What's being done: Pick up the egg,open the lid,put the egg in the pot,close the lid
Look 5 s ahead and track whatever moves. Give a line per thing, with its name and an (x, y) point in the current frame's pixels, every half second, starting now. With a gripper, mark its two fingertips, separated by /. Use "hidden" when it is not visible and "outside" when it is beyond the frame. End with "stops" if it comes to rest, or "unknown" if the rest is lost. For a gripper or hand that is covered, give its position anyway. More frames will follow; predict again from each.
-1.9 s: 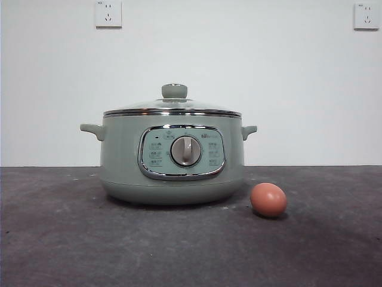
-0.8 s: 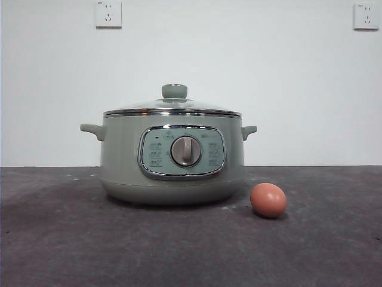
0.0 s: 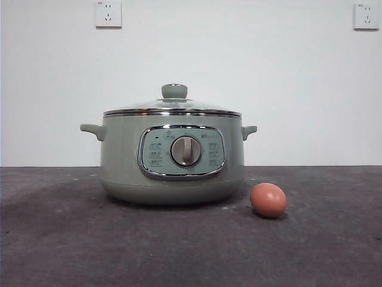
glass pot lid with knob: (173, 105) (173, 105) (173, 105) (173, 105) (173, 105) (173, 105) (173, 104) (173, 100) (153, 45) hidden hidden
left gripper: outside outside outside (140, 47)/(173, 26) (157, 95)/(190, 83) (157, 100)/(191, 92) (164, 97)/(186, 94) (165, 89)/(187, 86) (142, 26)/(165, 24) outside outside
right gripper: outside outside outside outside outside outside outside outside outside (285, 60)/(333, 91) (251, 157)/(302, 170)

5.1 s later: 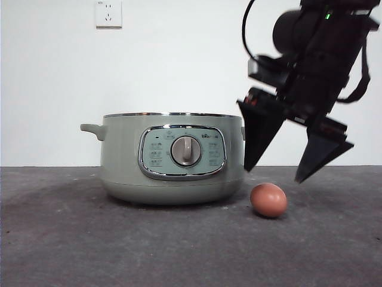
brown egg: (269, 200) (270, 200) (280, 187) (242, 70) (188, 86) hidden hidden hidden hidden hidden hidden
right gripper: (247, 171)/(298, 182) (251, 194)/(289, 196) (260, 190)/(294, 187) (225, 69)/(256, 74) (174, 84)/(199, 89) (164, 134)/(187, 137) (158, 153)/(191, 156) (157, 83)/(195, 94) outside outside outside

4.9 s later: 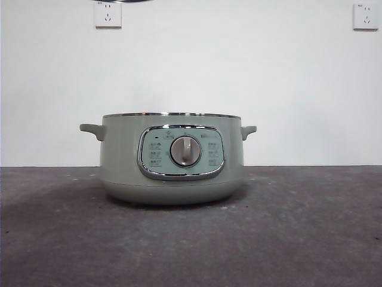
glass pot lid with knob: (122, 0) (147, 21) (165, 54) (171, 86) (164, 101) (165, 101) (166, 101) (168, 101) (171, 103) stops
left gripper: outside outside (164, 51)/(186, 49) (164, 71)/(187, 70) (157, 90)/(180, 88) (158, 90)/(181, 87) (158, 90)/(181, 87) (160, 90)/(183, 87) (163, 94)/(185, 91) (165, 97)/(187, 94) (162, 98)/(186, 95)

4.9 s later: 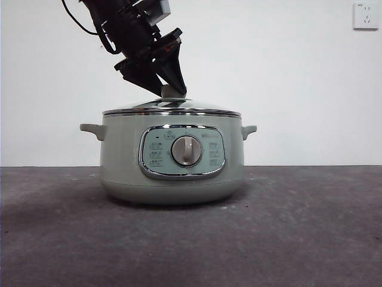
left gripper: (164, 97)/(186, 94) (155, 101)/(186, 95) (135, 38)/(166, 31) outside outside outside outside outside outside outside outside

